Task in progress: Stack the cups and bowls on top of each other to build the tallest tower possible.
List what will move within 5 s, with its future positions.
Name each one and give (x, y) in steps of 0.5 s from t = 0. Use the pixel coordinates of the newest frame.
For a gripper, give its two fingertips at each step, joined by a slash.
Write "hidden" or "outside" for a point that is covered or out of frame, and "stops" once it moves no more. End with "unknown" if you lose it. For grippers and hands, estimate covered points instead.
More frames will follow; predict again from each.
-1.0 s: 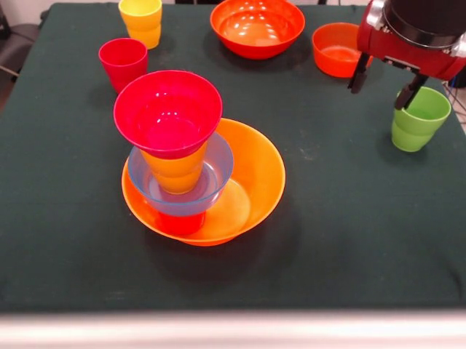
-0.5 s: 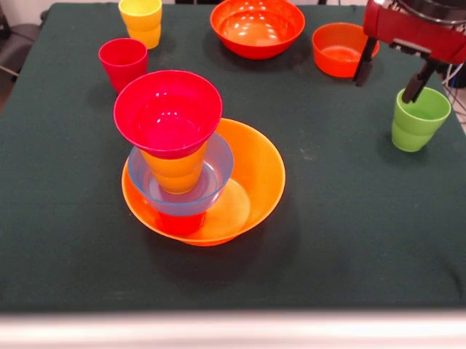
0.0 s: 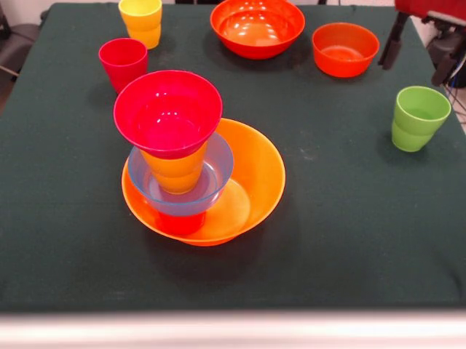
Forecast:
gripper: (431, 85)/(392, 72) (450, 79)/(410, 67) (419, 101)/(382, 88) (414, 101)/(378, 88) (410, 100)/(374, 88) (404, 100)/(370, 87) (414, 99)/(380, 87) (423, 100)/(390, 88) (408, 111)/(377, 100) stops

